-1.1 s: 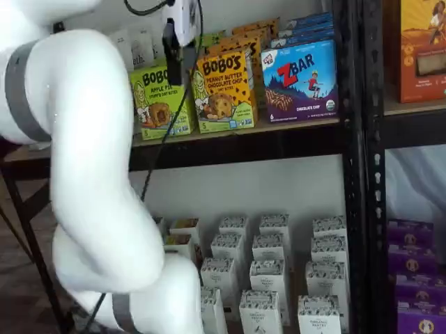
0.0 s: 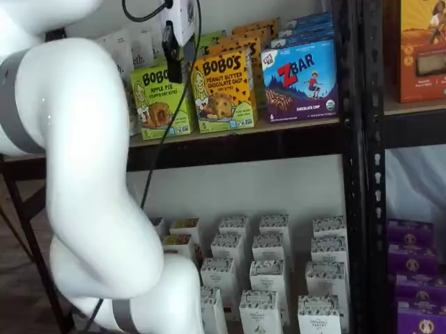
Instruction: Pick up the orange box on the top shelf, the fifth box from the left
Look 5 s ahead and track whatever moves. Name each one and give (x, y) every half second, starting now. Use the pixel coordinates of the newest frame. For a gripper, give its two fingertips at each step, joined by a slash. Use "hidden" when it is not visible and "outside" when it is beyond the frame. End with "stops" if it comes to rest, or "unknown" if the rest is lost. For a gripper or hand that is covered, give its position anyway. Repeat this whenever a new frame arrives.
gripper: (177, 80)/(190, 60) (190, 65)/(201, 44) (204, 63)/(213, 41) (215, 70)/(223, 49) (217, 78)/(225, 59) (217, 80)/(225, 63) (219, 79)/(227, 64) (220, 76)/(225, 65) (221, 76)/(226, 65) (221, 77)/(225, 68) (222, 76)/(224, 71)

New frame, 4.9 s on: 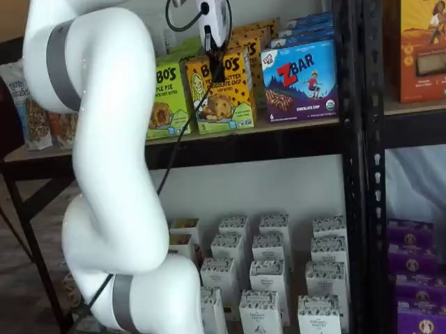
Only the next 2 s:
orange Bobo's peanut butter chocolate chip box: (222, 90) (221, 90) (215, 88) (206, 88) (202, 93)
gripper: (221, 76)/(224, 71) (222, 76)/(224, 72) (217, 73)/(219, 68) (204, 71)/(207, 66) (197, 81)/(200, 76)

